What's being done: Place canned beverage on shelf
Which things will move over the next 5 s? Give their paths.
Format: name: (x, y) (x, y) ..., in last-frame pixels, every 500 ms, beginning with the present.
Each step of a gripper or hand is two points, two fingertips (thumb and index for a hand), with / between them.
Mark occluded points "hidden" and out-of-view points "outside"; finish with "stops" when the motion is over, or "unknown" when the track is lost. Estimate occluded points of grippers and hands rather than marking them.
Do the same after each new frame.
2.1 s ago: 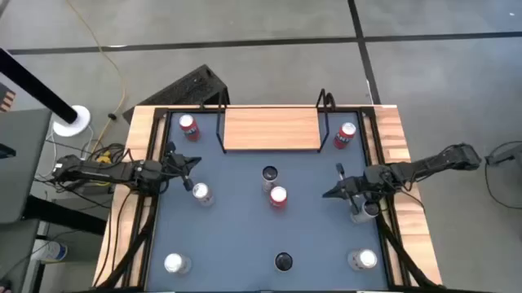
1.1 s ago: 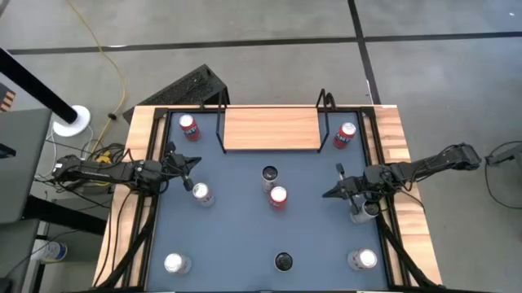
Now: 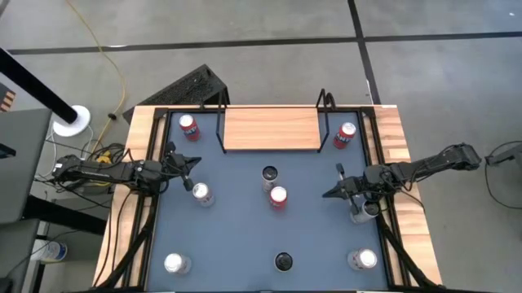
robot's left gripper: (202, 159)/(202, 159) (202, 160)/(202, 160) (202, 159)/(202, 159) (204, 159)/(204, 159) (201, 156)/(201, 156) (205, 170)/(205, 172) (204, 167)/(205, 182) (208, 178)/(207, 196) (204, 179)/(204, 196) (205, 180)/(205, 197) (201, 171)/(203, 188)
robot's right gripper: (323, 196)/(323, 196) (323, 195)/(323, 195) (323, 195)/(323, 195) (325, 183)/(325, 183) (323, 169)/(323, 169) (323, 162)/(323, 162) (326, 158)/(326, 158) (326, 161)/(326, 161) (326, 164)/(326, 164) (324, 166)/(324, 166) (322, 167)/(322, 167)

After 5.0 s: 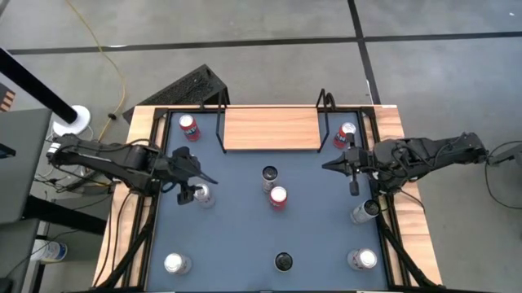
silver soda can: (203, 195) (203, 195) (203, 195) (203, 195) (203, 195) hidden (226, 187) (237, 188) (244, 189) (246, 191) (246, 194)
robot's left gripper: (201, 171)/(203, 188) (204, 180)/(205, 197) (206, 183)/(206, 200) (203, 184)/(204, 200) (201, 185)/(201, 200) (205, 184)/(204, 198) (210, 176)/(211, 185) (216, 174)/(217, 183) (233, 176)/(233, 192) (239, 185)/(239, 200) (238, 187)/(237, 201)

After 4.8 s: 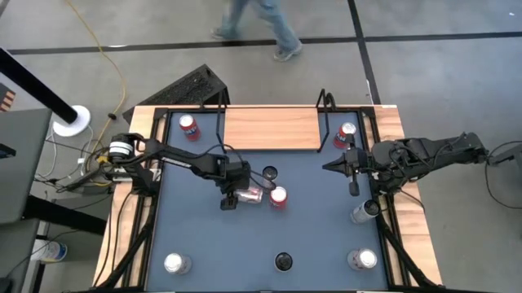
silver soda can: (247, 194) (245, 195) (227, 187) (219, 183) (226, 187) (229, 196) (229, 198) (228, 198) (230, 195) (240, 177) (249, 139)
robot's left gripper: (238, 187)/(237, 202) (238, 188)/(236, 202) (239, 187)/(236, 203) (225, 175)/(223, 191) (234, 189)/(231, 205) (233, 192)/(229, 208) (232, 193)/(228, 209) (232, 191)/(229, 208) (231, 191)/(228, 208) (224, 187)/(222, 204) (222, 179)/(223, 196)
robot's right gripper: (323, 167)/(323, 167) (323, 167)/(323, 167) (318, 169)/(318, 169) (282, 176)/(282, 174) (264, 197)/(257, 180) (249, 206)/(241, 185) (239, 209)/(231, 189) (235, 207)/(228, 188) (238, 203)/(232, 188) (249, 183)/(245, 167) (257, 145)/(257, 129)

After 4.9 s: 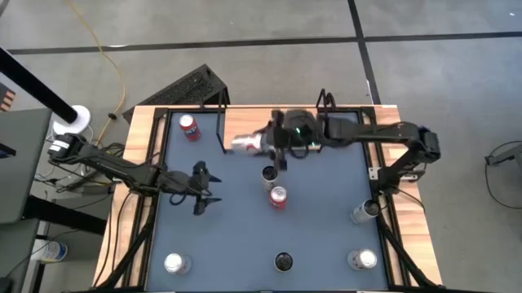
silver soda can: (249, 144) (249, 119) (277, 110) (294, 109) (300, 109) stops
hand on the right: outside outside (315, 288)/(318, 270) (331, 279)/(334, 260) (341, 272)/(346, 255) (340, 272)/(344, 253) (336, 271)/(339, 251) (333, 270)/(336, 248) (333, 268)/(334, 245) (326, 270)/(326, 249) outside
robot's left gripper: (222, 182)/(222, 199) (221, 176)/(223, 193) (223, 176)/(224, 193) (226, 175)/(226, 192) (228, 170)/(228, 188) stops
robot's right gripper: (256, 152)/(256, 135) (252, 122)/(253, 108) (280, 115)/(282, 103) (298, 108)/(299, 96) (302, 111)/(303, 100) (302, 111)/(302, 101) (302, 113)/(303, 102) (302, 114)/(303, 101) (299, 108)/(301, 95) (292, 105)/(293, 91) (287, 123)/(286, 107)

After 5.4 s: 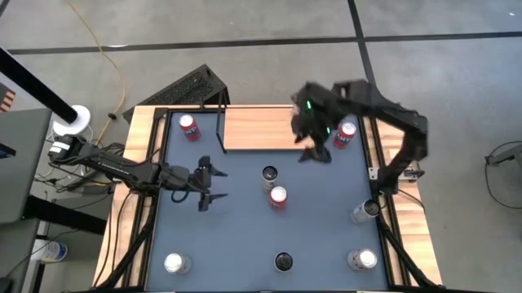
robot's left gripper: (228, 177)/(228, 194) (226, 185)/(226, 202) (225, 185)/(225, 203) (223, 187)/(223, 204) (223, 187)/(223, 204) (212, 160)/(218, 177) (209, 152)/(216, 168) (203, 127)/(214, 142) (182, 111)/(196, 120) (178, 113)/(192, 121) (182, 117)/(195, 125)
robot's right gripper: (300, 164)/(296, 147) (314, 213)/(310, 193) (297, 213)/(295, 192) (290, 211)/(289, 191) (293, 221)/(292, 201) stops

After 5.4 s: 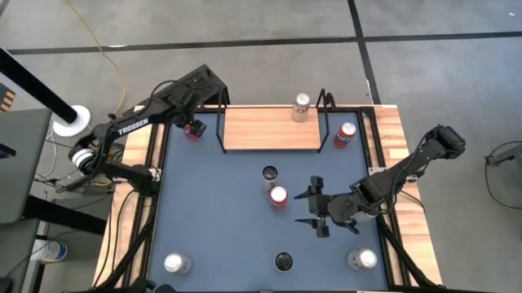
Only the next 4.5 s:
red soda can: (189, 128) (190, 128) (189, 136) (192, 158) (201, 174) (211, 184) (220, 195) (221, 196) (223, 200) (223, 203)
robot's left gripper: (183, 118)/(195, 127) (182, 122)/(193, 129) (179, 129)/(191, 136) (183, 144)/(194, 153) (205, 171)/(213, 184) (216, 180)/(223, 194) (216, 182)/(223, 198) (218, 185)/(224, 201) (220, 187)/(225, 203) (223, 186)/(227, 205)

